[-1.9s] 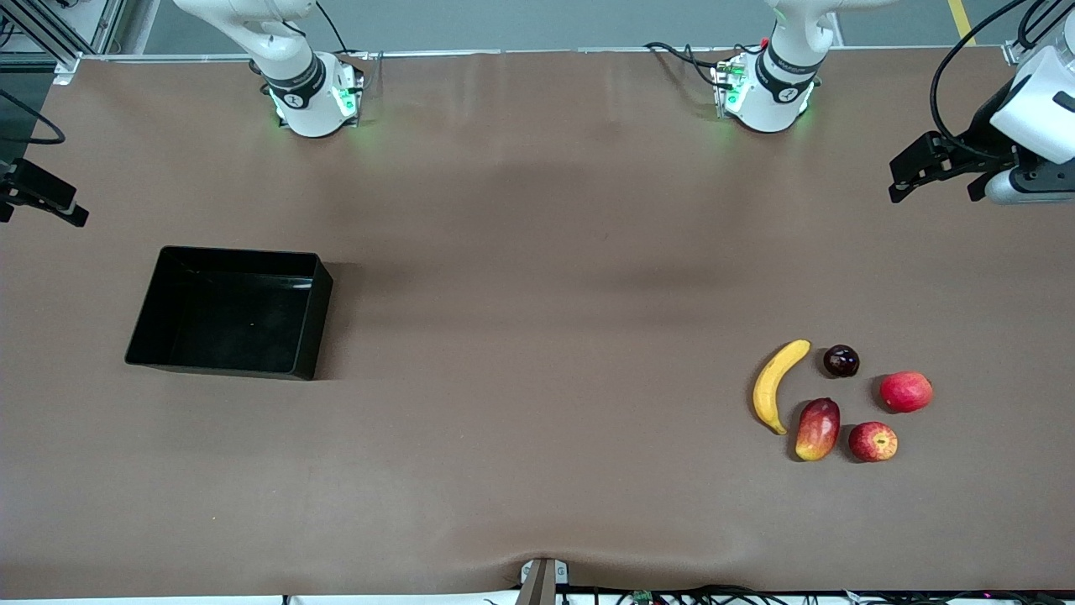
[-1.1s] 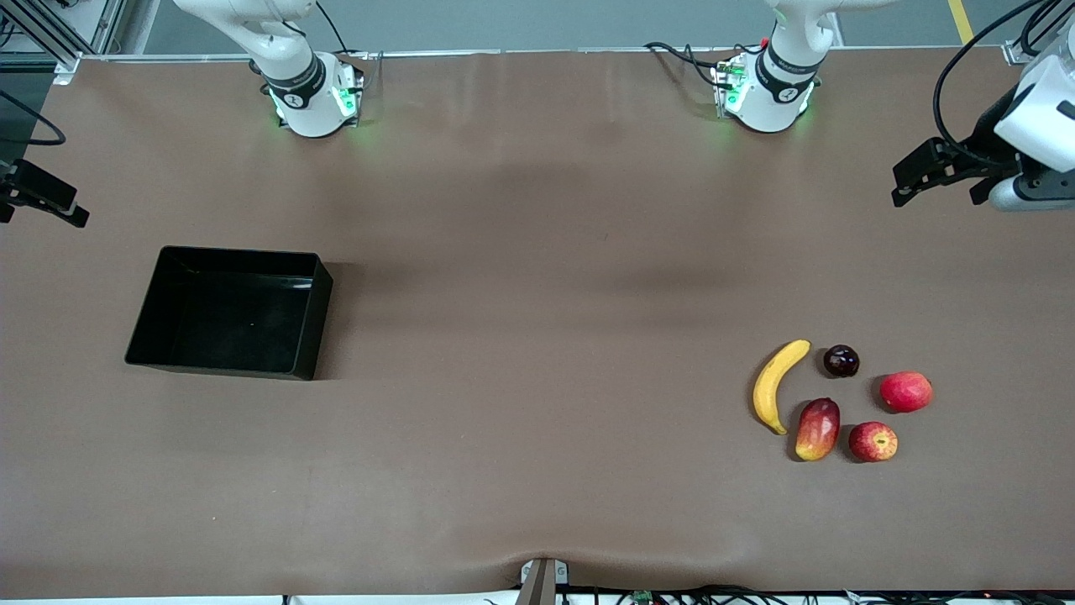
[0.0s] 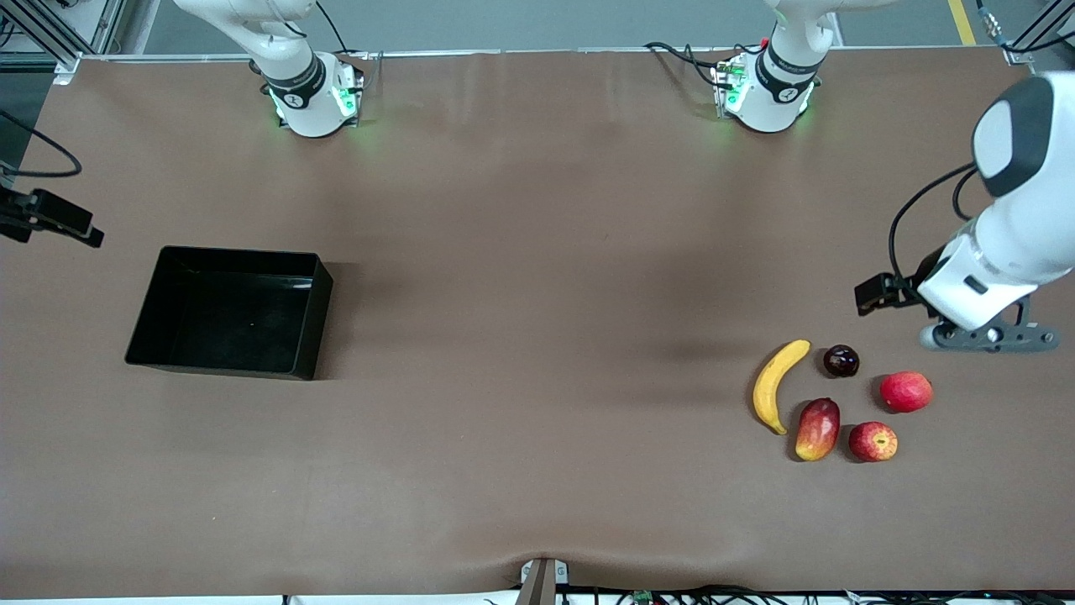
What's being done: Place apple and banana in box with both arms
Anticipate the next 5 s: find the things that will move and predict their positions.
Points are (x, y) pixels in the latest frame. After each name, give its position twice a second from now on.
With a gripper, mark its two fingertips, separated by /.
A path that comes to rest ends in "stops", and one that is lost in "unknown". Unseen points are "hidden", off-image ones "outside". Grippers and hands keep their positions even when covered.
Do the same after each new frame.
black box: (230, 313) (230, 313) (230, 313) (230, 313) (230, 313) (230, 313) (235, 311) (285, 307) (337, 304) (409, 305) (490, 308)
red-yellow apple: (872, 442) (872, 442) (872, 442) (872, 442) (872, 442) (872, 442) (872, 442) (881, 446) (891, 449) (881, 434) (862, 412)
robot's left gripper: (862, 310)/(926, 311) (856, 348)/(917, 358) (854, 381)/(913, 396) (852, 409)/(907, 429) (856, 425)/(909, 442) (853, 429)/(904, 448) (856, 432)/(898, 449) (856, 435)/(891, 449) (870, 444)/(908, 459) (878, 429)/(918, 446) (854, 406)/(895, 422)
robot's right gripper: (32, 236)/(98, 240) (81, 294)/(139, 298) (73, 300)/(123, 307) (106, 311)/(150, 313) (123, 320)/(165, 315) (157, 304)/(178, 305) (165, 295)/(167, 295) (170, 296)/(172, 296) (238, 291)/(240, 291) (347, 295)/(350, 295) (451, 293)/(453, 293)

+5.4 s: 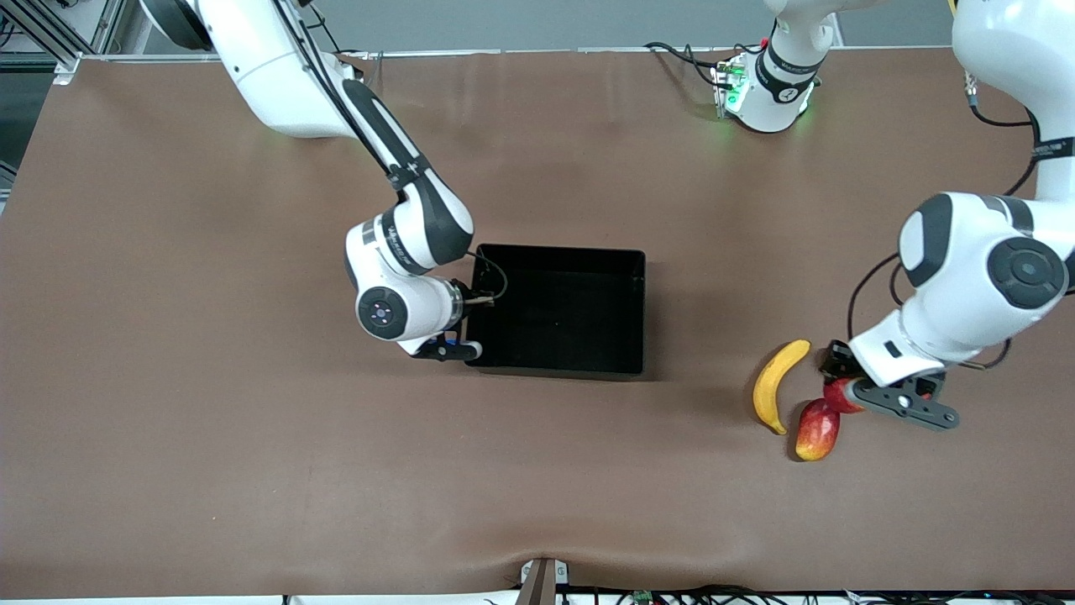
red-yellow apple: (847, 393) (773, 359) (682, 322) (639, 311) (610, 303) (607, 302) (606, 302) hidden hidden (606, 302) (606, 302)
robot's left gripper: (827, 380)/(868, 394) (752, 349)/(791, 359) (665, 313)/(702, 319) (606, 292)/(640, 296) (592, 298)/(625, 299) (592, 297)/(623, 298) (590, 298)/(624, 299) (584, 308)/(630, 309) (617, 318)/(670, 317) (707, 337)/(762, 349) (746, 342)/(795, 364)
robot's right gripper: (479, 297)/(481, 297) (484, 307)/(497, 307) (465, 306)/(510, 307) (418, 308)/(472, 306) (332, 320)/(391, 326) (244, 300)/(305, 311) (83, 287)/(149, 284) (93, 257)/(156, 251) (23, 232)/(92, 231) (28, 223)/(96, 222) (23, 222)/(92, 221)

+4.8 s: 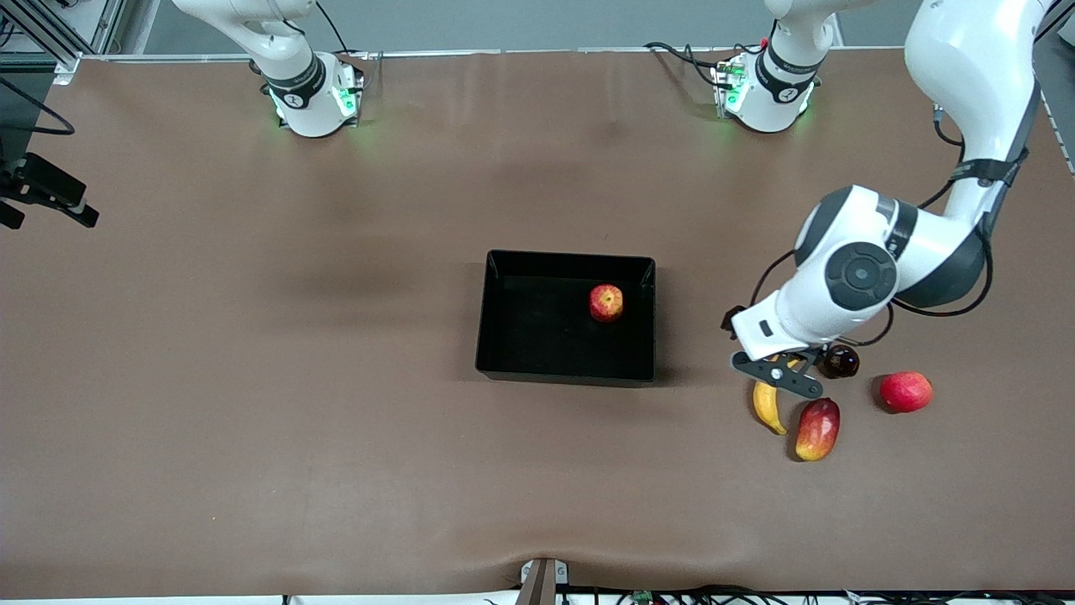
yellow banana: (776, 385) (776, 385) (776, 385) (774, 384) (764, 379) (736, 369) (669, 346) (603, 325) (576, 319) (548, 313) (542, 316)
robot's left gripper: (735, 336)/(786, 356) (743, 348)/(789, 370) (752, 362)/(793, 383) (759, 369)/(782, 381) (746, 367)/(762, 374) (719, 353)/(737, 360) (653, 335)/(671, 341) (579, 311)/(598, 316) (535, 302)/(552, 305) (524, 305)/(541, 308) (525, 313)/(541, 316)
robot's right gripper: (24, 223)/(93, 221) (23, 222)/(91, 221) (22, 230)/(91, 229) (1, 225)/(71, 226) (1, 224)/(71, 225) outside/(70, 225) outside/(69, 221) outside/(65, 220) outside/(68, 220) (23, 222)/(93, 220) (19, 221)/(89, 220)

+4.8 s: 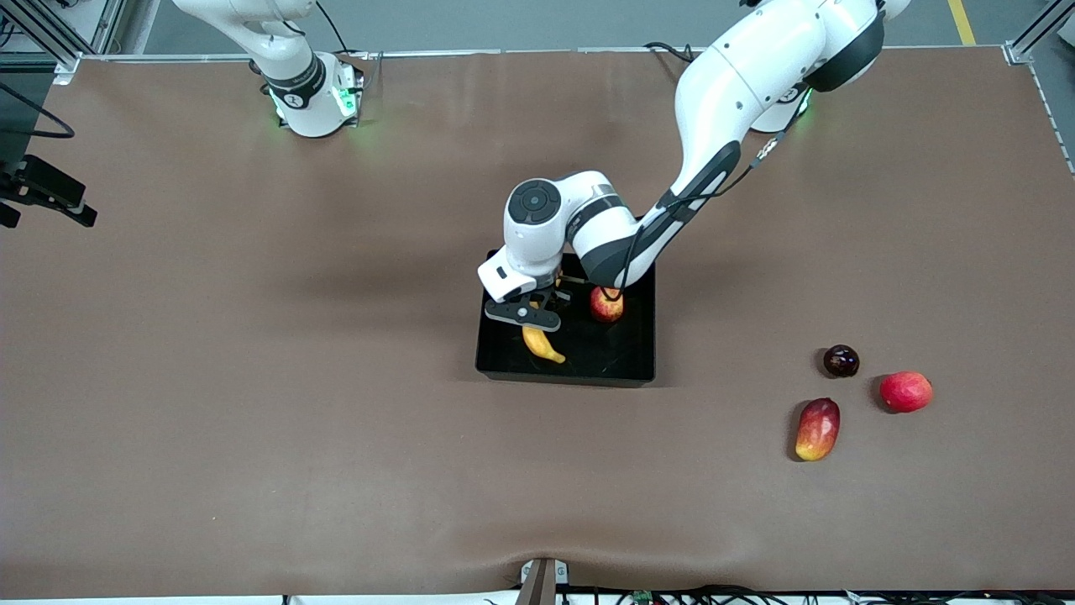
robot's left gripper: (524, 310)/(541, 314) (523, 315)/(538, 319) (509, 317)/(546, 326) (529, 328)/(578, 335) (604, 335)/(662, 335) (687, 339)/(750, 333) (766, 305)/(838, 300) (797, 279)/(872, 277) (841, 241)/(915, 241) (856, 209)/(929, 209) (873, 183)/(947, 182)
robot's right gripper: (20, 221)/(91, 220) (13, 220)/(85, 220) (7, 219)/(80, 221) (7, 219)/(80, 221) (5, 219)/(78, 221) (0, 219)/(73, 221) stops

